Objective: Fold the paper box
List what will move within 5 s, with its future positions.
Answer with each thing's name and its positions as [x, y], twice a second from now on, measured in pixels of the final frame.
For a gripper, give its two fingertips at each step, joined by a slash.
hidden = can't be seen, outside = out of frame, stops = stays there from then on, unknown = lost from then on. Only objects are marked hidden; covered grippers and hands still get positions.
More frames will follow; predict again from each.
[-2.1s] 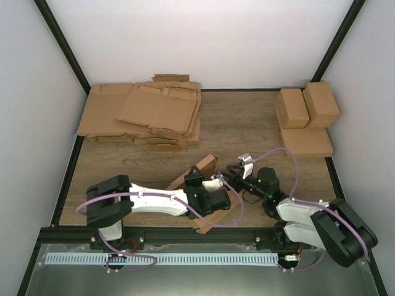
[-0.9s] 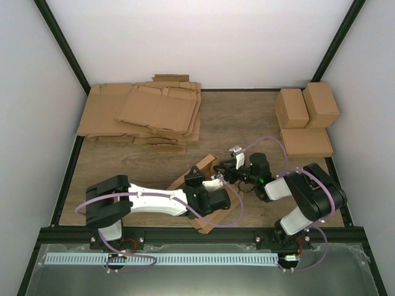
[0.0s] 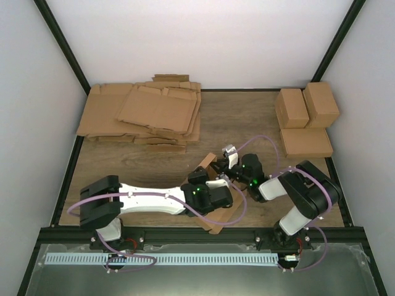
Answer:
brown cardboard box: [211, 194] [201, 195] [197, 196] stops
robot's left gripper: [200, 167]/[203, 177] [192, 134]/[210, 146] [188, 149]/[202, 155] [190, 155]/[202, 161] [191, 156]/[204, 161] [197, 150]/[207, 153] [198, 151]/[205, 153] [200, 152]/[207, 154] [204, 153]/[209, 154] stops

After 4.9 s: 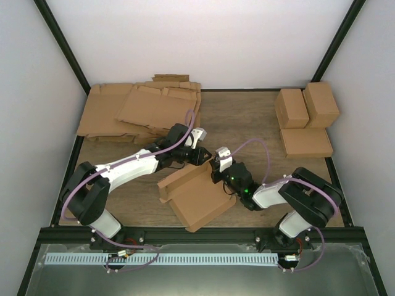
brown cardboard box: [197, 194] [197, 194] [197, 194] [197, 188] [209, 164] [208, 160] [205, 153] [197, 148] [190, 163] [192, 163] [194, 164]
robot's left gripper: [205, 154]/[210, 155] [205, 154]/[210, 155] [204, 154]/[209, 155] [197, 151]/[210, 156] [171, 149]/[188, 153] [174, 169]/[187, 169] [180, 164]/[181, 164] [170, 149]/[170, 149] [170, 156]/[171, 157] stops
robot's right gripper: [209, 158]/[210, 157] [207, 162]/[215, 158] [208, 168]/[213, 166] [210, 165]/[211, 164] [231, 151]/[231, 152] [229, 151]/[230, 151] [224, 152]/[231, 154] [220, 161]/[235, 159] [209, 164]/[226, 155] [202, 141]/[220, 133] [199, 128]/[213, 123]

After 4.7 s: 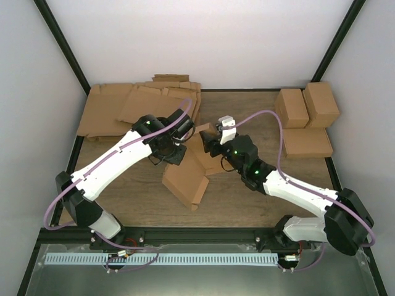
robot's left gripper: [172, 156]/[172, 156] [173, 158]/[174, 158] [176, 155]/[176, 155] [179, 151]/[180, 151] [171, 145]/[187, 152] [173, 148]/[185, 152] [179, 144]/[193, 151] [180, 136]/[192, 140] [179, 136]/[192, 139] [170, 141]/[187, 146] [164, 148]/[181, 153]
robot's right gripper: [200, 131]/[216, 125] [196, 126]/[210, 122] [203, 124]/[215, 123] [213, 143]/[220, 142] [213, 148]/[220, 146] [213, 151]/[220, 149] [212, 152]/[218, 149] [211, 154]/[216, 151] [209, 156]/[219, 151] [210, 158]/[221, 152] [208, 161]/[224, 152]

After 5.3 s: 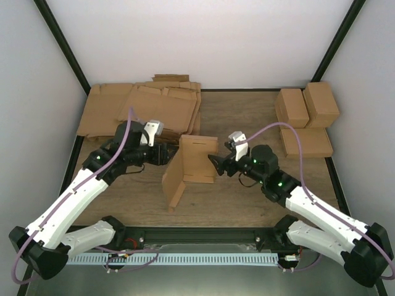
robot's left gripper: [164, 147]/[176, 150] [170, 143]/[181, 146] [173, 149]/[183, 152] [172, 158]/[181, 161] [172, 161]/[180, 164] [171, 160]/[181, 163] [167, 154]/[180, 158] [146, 136]/[160, 134] [159, 146]/[167, 142] [164, 144]/[169, 141] [175, 145]/[181, 142]
robot's right gripper: [209, 156]/[225, 143] [197, 144]/[211, 128] [200, 146]/[210, 132] [199, 138]/[205, 129] [198, 136]/[201, 133] [199, 140]/[202, 137] [198, 145]/[207, 133] [221, 138]/[233, 133] [229, 147]/[236, 147] [223, 145]/[229, 146] [214, 147]/[220, 148]

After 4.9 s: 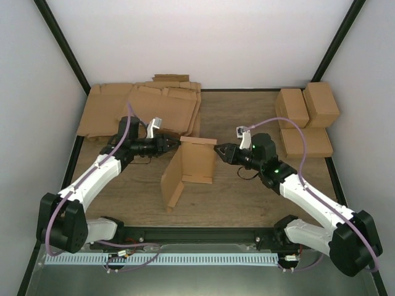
brown cardboard box: [188, 168] [189, 170] [188, 170] [188, 170] [187, 171] [185, 173] [183, 173] [182, 172] [184, 168] [188, 164] [193, 158]
robot's left gripper: [174, 146]/[180, 142] [179, 148]/[184, 146] [177, 147]/[182, 145] [170, 151]/[177, 149] [169, 156]/[175, 156] [171, 159]/[176, 159] [172, 159]/[177, 159] [172, 157]/[177, 157] [165, 152]/[177, 153] [150, 146]/[166, 150] [153, 170]/[168, 171]
robot's right gripper: [215, 147]/[221, 148] [213, 149]/[218, 149] [217, 144]/[226, 140] [205, 133]/[215, 125] [203, 149]/[207, 143] [200, 156]/[206, 149] [193, 159]/[200, 149] [194, 159]/[201, 149] [198, 156]/[206, 147] [209, 154]/[218, 147] [212, 170]/[224, 165]

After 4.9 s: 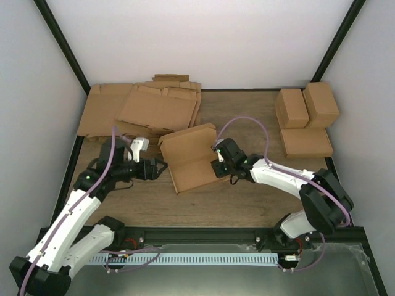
robot's left gripper: [152, 163]/[167, 165] [160, 181]/[172, 177] [165, 179]/[174, 175] [168, 182]/[175, 179] [167, 181]/[174, 178] [171, 179]/[172, 178] [171, 179]/[171, 179] [173, 179]/[174, 179] [176, 179]/[177, 178] [178, 180]/[180, 179] [181, 181]/[185, 180]
robot's right gripper: [213, 166]/[223, 161] [218, 158]/[231, 155] [229, 169]/[237, 171] [229, 174]/[235, 177] [227, 169]/[231, 173] [224, 170]/[228, 173] [223, 164]/[227, 166] [223, 165]/[225, 166] [222, 166]/[225, 167] [220, 170]/[225, 170] [223, 170]/[225, 170]

